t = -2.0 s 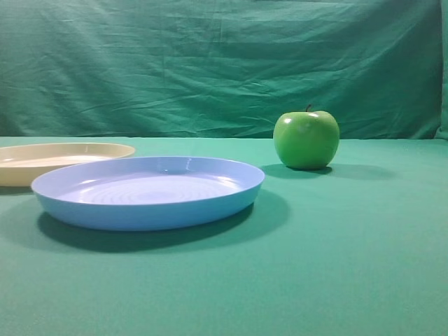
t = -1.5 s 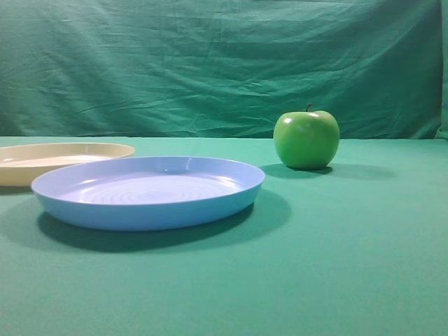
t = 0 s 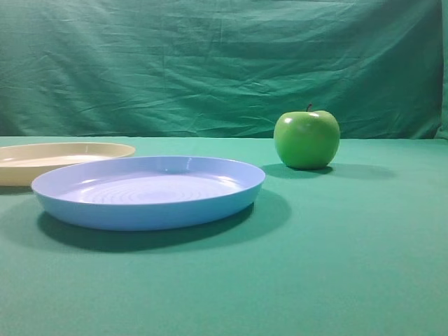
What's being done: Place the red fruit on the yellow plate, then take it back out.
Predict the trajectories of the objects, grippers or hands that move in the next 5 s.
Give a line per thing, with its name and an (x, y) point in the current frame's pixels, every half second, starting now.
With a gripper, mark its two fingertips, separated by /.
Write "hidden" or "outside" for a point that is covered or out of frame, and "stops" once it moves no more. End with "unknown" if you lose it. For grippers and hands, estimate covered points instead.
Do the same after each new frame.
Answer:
red fruit: hidden hidden hidden (441, 122) (315, 41) (162, 23) (78, 81) (61, 131) (57, 146) stops
black robot gripper: outside outside outside (443, 141)/(447, 132) outside (83, 56)/(116, 43) (65, 97)/(98, 84) (42, 132)/(97, 119) outside outside outside

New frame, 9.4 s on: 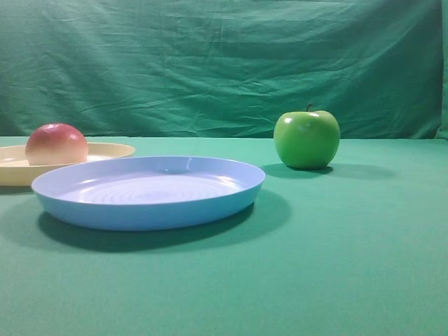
red fruit: (57, 146) (57, 146) (57, 146) (57, 146) (57, 146) (59, 145) (61, 145) hidden hidden (445, 80) (442, 128)
black robot gripper: outside outside (165, 2)/(173, 5) (83, 60)/(121, 63) (30, 116)/(107, 115) (37, 152)/(96, 146) (49, 164)/(85, 155) outside outside outside (446, 175)/(447, 162)

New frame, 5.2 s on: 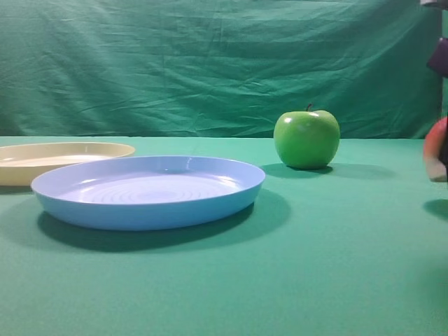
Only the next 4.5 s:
red fruit: (441, 150) (442, 181) stops
black robot gripper: (446, 175)/(447, 162) (429, 112)/(447, 117) (430, 27)/(447, 21) outside outside outside outside outside outside outside

